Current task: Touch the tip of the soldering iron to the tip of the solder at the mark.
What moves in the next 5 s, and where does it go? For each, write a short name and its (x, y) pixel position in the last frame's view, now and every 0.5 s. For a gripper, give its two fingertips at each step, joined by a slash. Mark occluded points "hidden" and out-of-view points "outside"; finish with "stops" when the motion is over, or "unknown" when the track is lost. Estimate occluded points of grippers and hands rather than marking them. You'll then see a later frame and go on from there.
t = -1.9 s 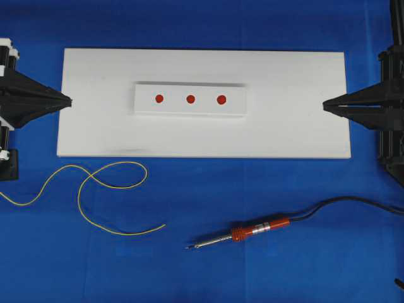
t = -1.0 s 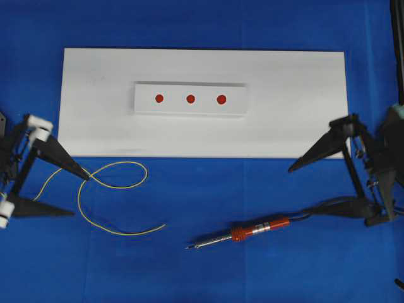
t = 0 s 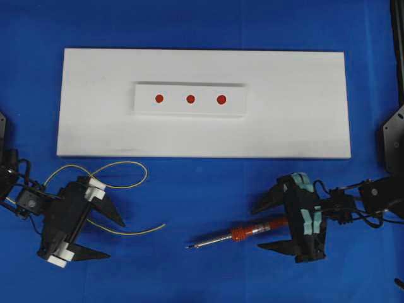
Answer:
yellow solder wire: (90, 191) (90, 191) (91, 192) (90, 191) (88, 189) (88, 179) (92, 156) (94, 148) (89, 150) stops
red-handled soldering iron: (246, 232) (246, 232) (245, 234) (247, 224) (251, 211) (252, 176) (251, 113) (252, 99) (252, 99) (250, 98) (242, 97)
robot's left gripper: (123, 226)/(104, 261) (124, 233)/(111, 259) (125, 241)/(124, 245) (118, 243)/(116, 247) (104, 237)/(103, 241) (123, 186)/(123, 190) (137, 116)/(138, 120) (141, 106)/(141, 110) (126, 109)/(127, 112) (131, 113)/(131, 117) (128, 116)/(129, 120)
robot's right gripper: (262, 250)/(257, 212) (259, 249)/(254, 217) (255, 236)/(254, 231) (254, 242)/(253, 236) (267, 230)/(267, 224) (260, 182)/(260, 176) (259, 118)/(260, 113) (260, 108)/(261, 103) (259, 108)/(261, 103) (258, 107)/(259, 102) (249, 106)/(250, 101)

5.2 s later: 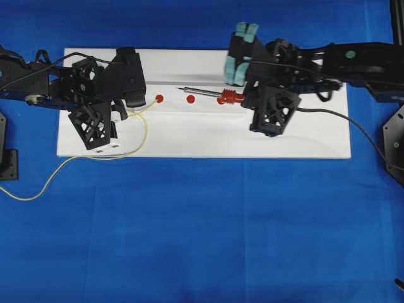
red-handled soldering iron: (235, 97) (220, 99) (216, 102) (216, 104) (215, 104) (215, 104) (215, 104) (215, 104) (216, 104) (217, 104) (222, 104)
robot's left gripper: (129, 116)/(129, 120) (129, 116)/(129, 120) (128, 115)/(129, 119) (129, 115)/(130, 119) (128, 116)/(129, 119) (128, 116)/(129, 119) (131, 115)/(132, 118) (130, 115)/(131, 119) (127, 115)/(128, 119) (108, 107)/(109, 111) (109, 109)/(109, 113)
robot's right gripper: (241, 105)/(242, 101) (223, 108)/(224, 103) (220, 112)/(222, 107) (222, 112)/(223, 107) (220, 112)/(222, 107) (221, 112)/(222, 107) (220, 112)/(222, 107) (221, 112)/(222, 107) (221, 112)/(222, 107) (223, 112)/(224, 107) (224, 109)/(226, 104)

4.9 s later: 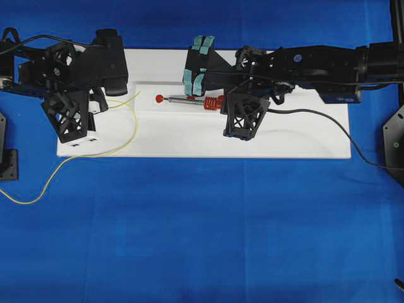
yellow solder wire: (84, 147) (84, 147) (87, 146) (94, 143) (97, 143) stops
red-handled soldering iron: (217, 104) (247, 102) (254, 102) (254, 102) (255, 103) (255, 103) (252, 105) (249, 106) stops
robot's left gripper: (109, 108)/(110, 112) (109, 109)/(109, 113) (122, 110)/(122, 114) (157, 116)/(157, 120) (167, 111)/(167, 115) (166, 115)/(167, 119) stops
robot's right gripper: (223, 111)/(224, 106) (255, 110)/(257, 105) (261, 110)/(263, 105) (261, 110)/(263, 105) (263, 111)/(264, 106) (263, 110)/(264, 105) (257, 113)/(258, 108) stops

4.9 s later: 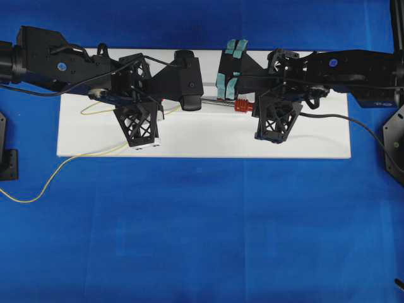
yellow solder wire: (98, 143) (98, 143) (98, 143) (98, 143) (90, 142) (90, 142) (91, 141) (103, 139) (108, 139) stops
red-handled soldering iron: (248, 106) (248, 106) (248, 106) (248, 106) (248, 105) (256, 99) (285, 101) (285, 100) (285, 100) (285, 100) (283, 103)
robot's left gripper: (164, 115)/(164, 119) (164, 115)/(164, 119) (163, 115)/(164, 119) (164, 115)/(164, 118) (144, 109)/(145, 113) (146, 109)/(147, 113) (149, 108)/(150, 112) (181, 106)/(182, 110) (197, 111)/(197, 115) stops
robot's right gripper: (254, 114)/(256, 109) (254, 114)/(256, 109) (254, 114)/(256, 109) (254, 114)/(256, 109) (254, 113)/(255, 108) (266, 106)/(267, 101) (294, 108)/(296, 103) (294, 108)/(296, 103) (294, 106)/(296, 101) (293, 106)/(295, 101) (292, 111)/(294, 105)

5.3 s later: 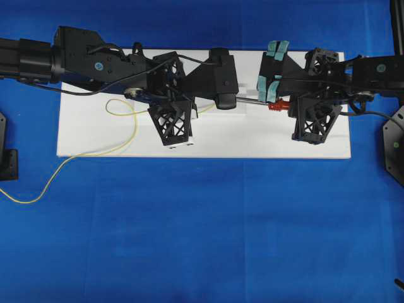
yellow solder wire: (110, 139) (110, 139) (110, 139) (110, 139) (110, 139) (110, 139) (110, 140) (109, 140) (103, 144) (90, 149) (85, 150)
robot's left gripper: (198, 114)/(199, 117) (198, 114)/(199, 117) (198, 114)/(198, 117) (198, 114)/(198, 117) (198, 114)/(198, 117) (198, 114)/(198, 118) (197, 115)/(198, 119) (197, 115)/(198, 119) (180, 126)/(181, 129) (137, 133)/(137, 137) (121, 137)/(121, 141)
robot's right gripper: (289, 112)/(291, 107) (288, 113)/(289, 108) (285, 114)/(287, 109) (285, 114)/(287, 109) (286, 114)/(287, 109) (285, 114)/(287, 109) (285, 114)/(287, 109) (285, 114)/(287, 109) (285, 114)/(286, 109) (282, 113)/(283, 108) (279, 112)/(280, 107)

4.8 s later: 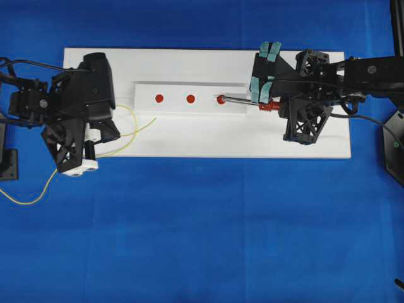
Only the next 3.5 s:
yellow solder wire: (85, 150) (85, 151) (87, 170) (90, 186) stops
red-handled soldering iron: (272, 106) (285, 97) (281, 155) (269, 206) (260, 227) (257, 229) (254, 231) (254, 231)
robot's left gripper: (121, 135)/(121, 139) (121, 142)/(121, 146) (125, 166)/(125, 170) (130, 234)/(129, 239) (132, 242)/(131, 246) (132, 236)/(130, 245) (130, 209)/(117, 251) (101, 143)/(90, 187)
robot's right gripper: (279, 113)/(281, 108) (293, 105)/(294, 100) (289, 144)/(290, 138) (280, 222)/(279, 216) (262, 236)/(261, 231) (261, 247)/(256, 221) (261, 238)/(254, 195) (289, 153)/(289, 106)

